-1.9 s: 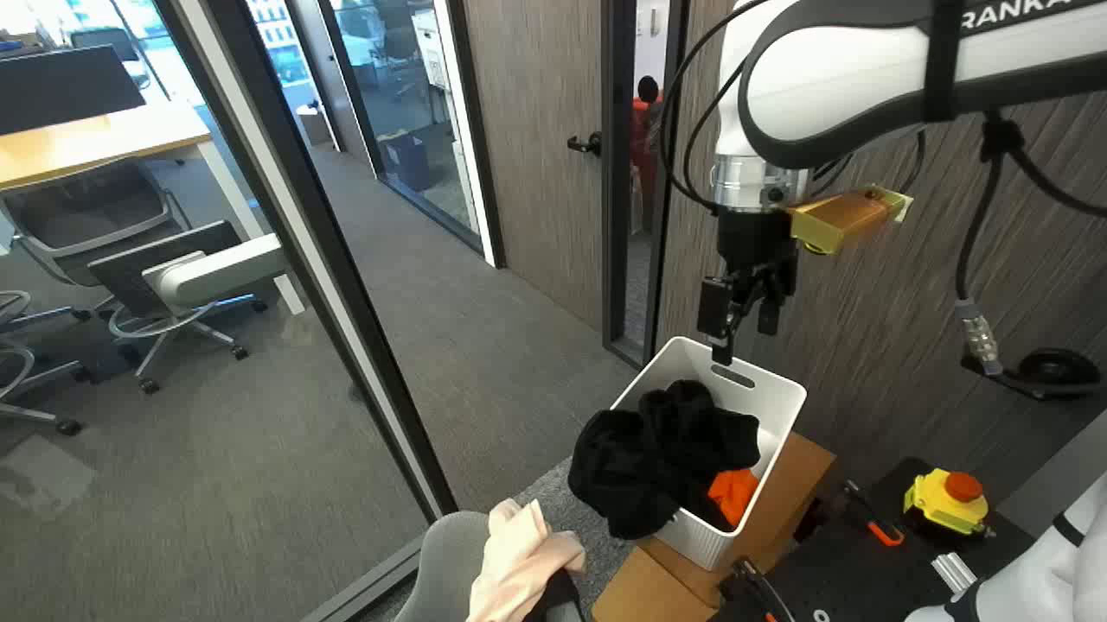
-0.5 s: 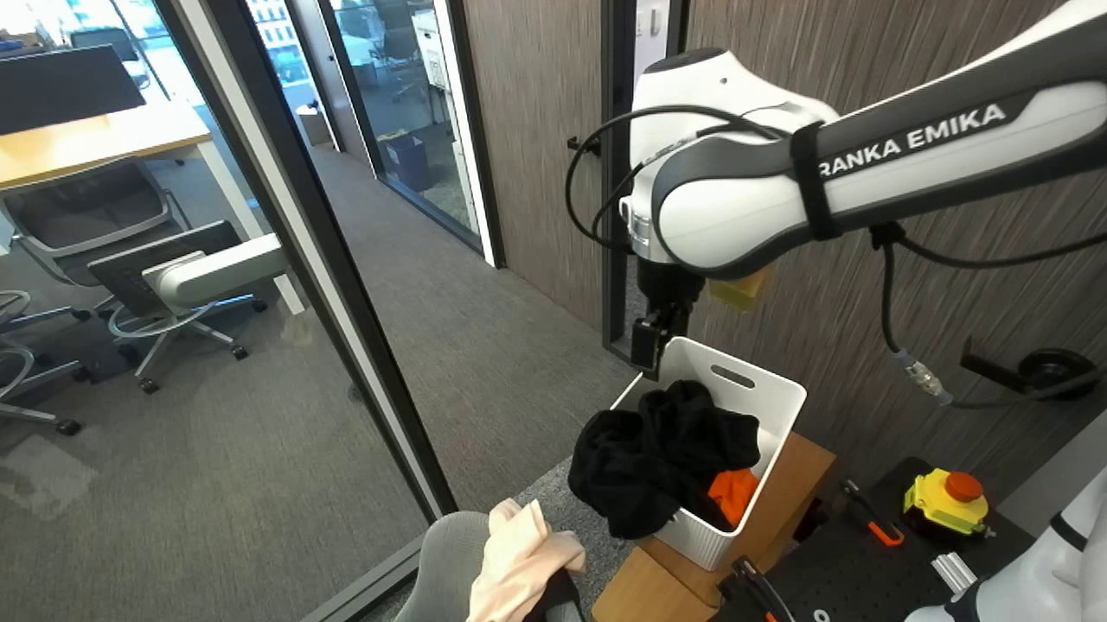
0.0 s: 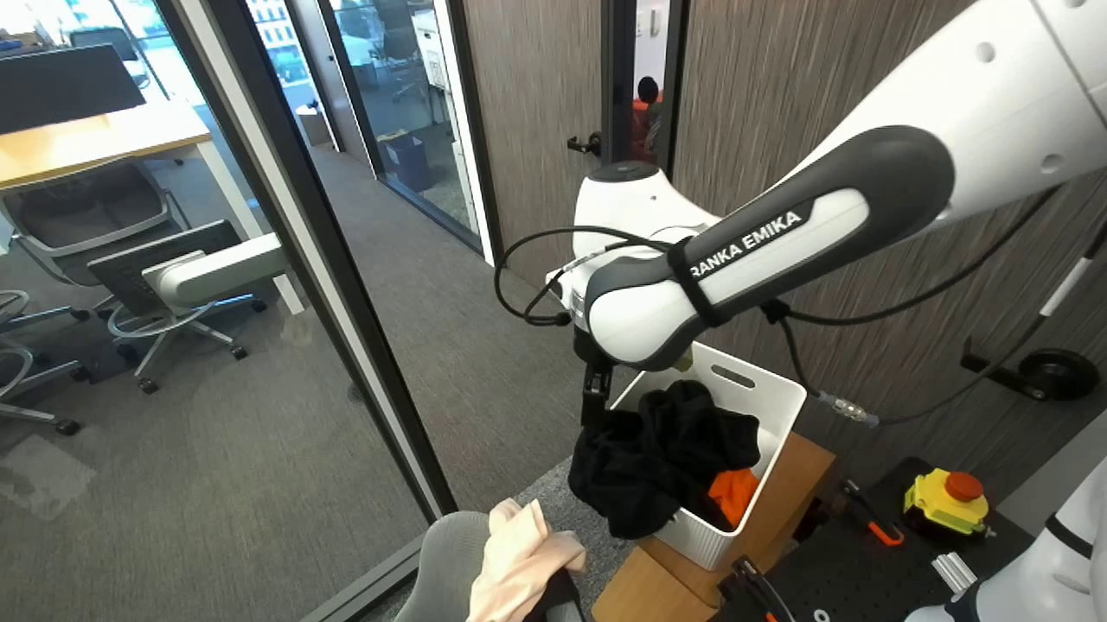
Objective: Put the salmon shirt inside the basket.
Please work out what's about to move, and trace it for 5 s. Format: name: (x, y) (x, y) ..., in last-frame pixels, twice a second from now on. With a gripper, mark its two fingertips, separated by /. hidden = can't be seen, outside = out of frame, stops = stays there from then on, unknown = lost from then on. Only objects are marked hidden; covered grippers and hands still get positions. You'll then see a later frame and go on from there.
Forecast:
gripper: (599, 383)/(592, 428) (562, 444)/(575, 489) (554, 490)/(583, 529) (557, 507)/(592, 539) (535, 526)/(571, 556) (531, 540)/(564, 571) (529, 541)/(560, 573) (528, 542)/(558, 573) (529, 547)/(556, 574) (535, 557)/(544, 566) (538, 561)/(541, 564)

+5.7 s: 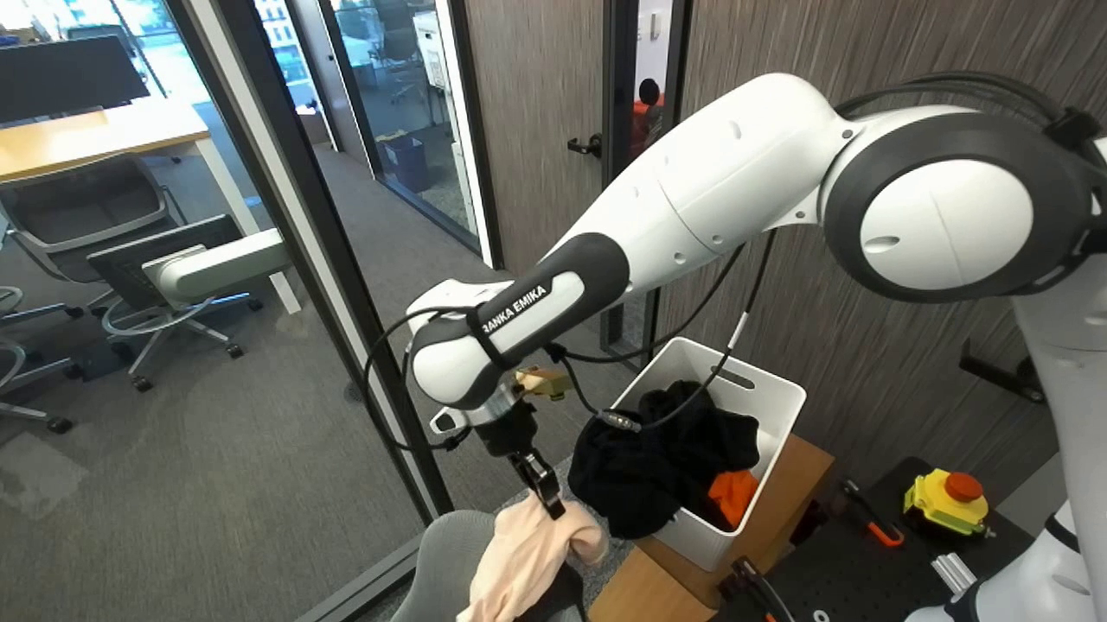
salmon shirt: (528, 555) (552, 468) (593, 384) (664, 331) (693, 330) (702, 348) (712, 373) (721, 396) (724, 412) (727, 417) (730, 419)
gripper: (557, 511)/(559, 513) (575, 416)/(576, 417) (612, 311)/(613, 312) (680, 266)/(679, 267) (708, 268)/(706, 269) (724, 294)/(721, 295) (747, 327)/(743, 327) (740, 367)/(736, 367) (738, 392)/(734, 392) (736, 397)/(725, 397) (742, 395)/(703, 396)

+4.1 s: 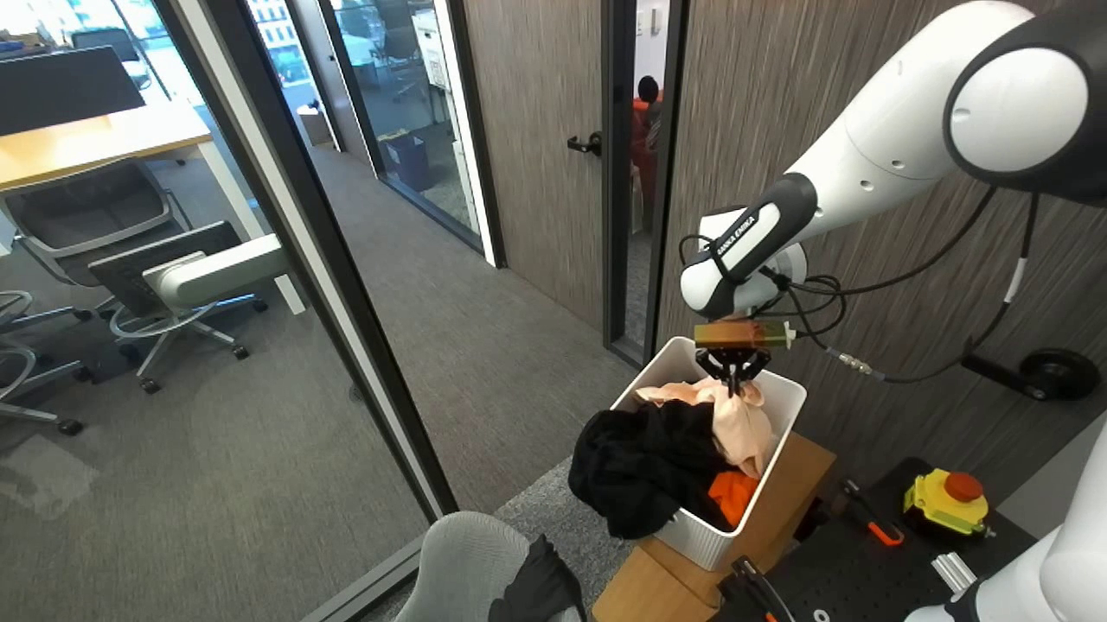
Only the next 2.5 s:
gripper: (737, 395)/(733, 395) (738, 397)/(719, 396) (742, 388)/(696, 391) (749, 351)/(697, 362) (785, 319)/(730, 336) (805, 321)/(752, 343)

